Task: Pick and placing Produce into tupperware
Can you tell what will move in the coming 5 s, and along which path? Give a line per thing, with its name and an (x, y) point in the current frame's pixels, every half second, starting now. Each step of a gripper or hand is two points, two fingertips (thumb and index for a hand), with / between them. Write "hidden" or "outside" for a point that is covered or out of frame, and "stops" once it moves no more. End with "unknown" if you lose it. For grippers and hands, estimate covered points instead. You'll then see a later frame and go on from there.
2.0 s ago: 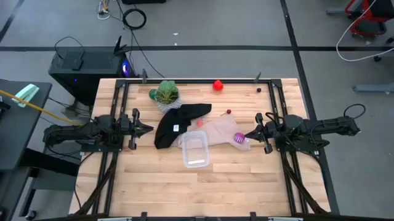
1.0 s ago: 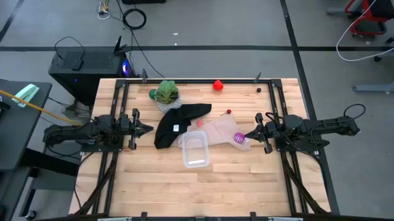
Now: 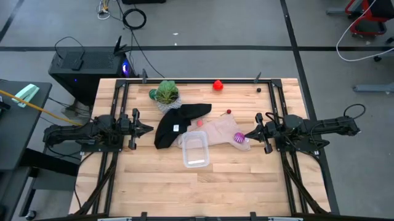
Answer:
robot's left gripper: (154, 128)/(153, 129) (153, 127)/(153, 128) (153, 127)/(153, 128) (153, 126)/(153, 127) (153, 121)/(153, 122) (147, 114)/(147, 115) (135, 103)/(135, 104) (123, 95)/(123, 96) (123, 93)/(123, 95) (117, 80)/(118, 81) (97, 52)/(99, 52)
robot's right gripper: (244, 136)/(244, 135) (244, 136)/(244, 135) (244, 136)/(244, 135) (244, 136)/(244, 135) (244, 135)/(244, 135) (250, 128)/(250, 128) (261, 102)/(261, 102) (261, 98)/(261, 98) (261, 96)/(261, 95) (271, 80)/(270, 80) (262, 58)/(262, 58)

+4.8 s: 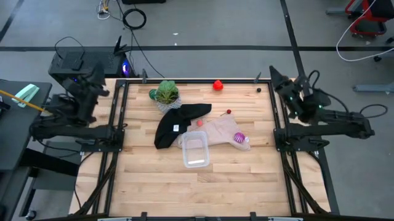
robot's left gripper: (101, 61)/(102, 62) (97, 49)/(100, 49) (99, 54)/(102, 54) (134, 65)/(137, 67) (138, 65)/(138, 65) (132, 62)/(132, 63) (135, 74)/(136, 74) (156, 79)/(157, 80) (155, 82)/(157, 84) (155, 81)/(157, 84) (154, 78)/(156, 81)
robot's right gripper: (268, 65)/(268, 65) (249, 60)/(250, 60) (246, 56)/(247, 55) (244, 57)/(246, 57) (245, 61)/(246, 60) (243, 62)/(244, 61) (233, 68)/(234, 67) (234, 67)/(235, 66) stops

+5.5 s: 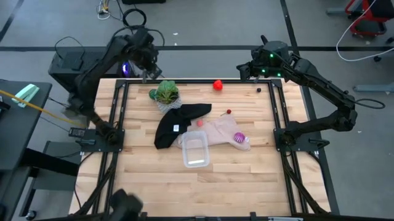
robot's left gripper: (152, 68)/(155, 72) (150, 71)/(156, 73) (148, 73)/(154, 73) (141, 71)/(147, 68) (143, 74)/(147, 72) (149, 85)/(150, 84) (147, 87)/(148, 87) (150, 86)/(150, 85) (153, 84)/(153, 84) (145, 91)/(150, 88) (142, 91)/(151, 85)
robot's right gripper: (236, 68)/(237, 67) (237, 70)/(238, 69) (237, 70)/(238, 69) (237, 70)/(238, 69) (236, 71)/(237, 70) (236, 72)/(237, 71) (236, 72)/(237, 71) (236, 72)/(237, 71) (235, 73)/(236, 72) (234, 76)/(235, 75) (233, 76)/(234, 76)

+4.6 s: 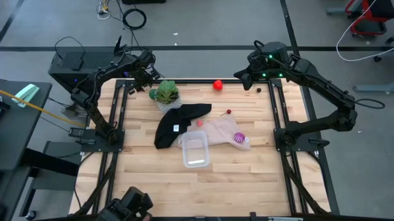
green toy pepper: (153, 94) (153, 94) (153, 94) (153, 95) (153, 95) (154, 95) (156, 93) (158, 92) (160, 91) stops
human hand: (148, 215)/(139, 214) (152, 213)/(142, 212) (155, 212)/(144, 210) (156, 213)/(145, 211) (157, 215)/(146, 212) (157, 215)/(147, 213) (156, 215)/(147, 212) (155, 214)/(146, 211) (153, 211)/(143, 208) (154, 207)/(140, 205) (157, 209)/(143, 206)
robot's left gripper: (145, 91)/(150, 87) (142, 90)/(151, 84) (149, 95)/(157, 88) (149, 99)/(158, 93) (149, 98)/(158, 93) (149, 98)/(158, 93) (151, 92)/(159, 88) (150, 89)/(157, 86) (149, 86)/(156, 82) (148, 84)/(156, 81) (151, 89)/(160, 85)

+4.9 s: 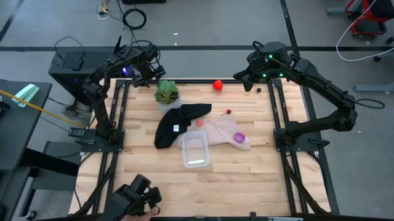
human hand: (156, 209)/(142, 206) (158, 210)/(144, 205) (159, 211)/(146, 204) (160, 212)/(147, 205) (162, 213)/(148, 206) (163, 215)/(150, 207) (163, 213)/(150, 206) (160, 212)/(149, 205) (150, 211)/(138, 204) (143, 211)/(130, 205) (145, 213)/(132, 206)
robot's left gripper: (150, 87)/(158, 84) (153, 87)/(160, 84) (160, 83)/(167, 81) (163, 81)/(170, 77) (164, 83)/(170, 79) (164, 88)/(171, 86) (166, 89)/(171, 87) (174, 83)/(174, 83) (172, 76)/(172, 76) (155, 81)/(155, 81) (157, 80)/(158, 80)

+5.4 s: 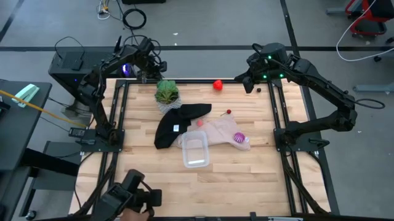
human hand: (148, 212)/(134, 206) (148, 213)/(134, 206) (151, 214)/(137, 207) (153, 215)/(140, 209) (156, 215)/(142, 210) (158, 215)/(145, 210) (161, 215)/(147, 210) (162, 215)/(148, 211) stops
robot's left gripper: (160, 79)/(162, 79) (157, 79)/(164, 77) (159, 78)/(165, 77) (152, 77)/(161, 78) (154, 80)/(166, 82) (156, 81)/(168, 82) (158, 84)/(169, 85) stops

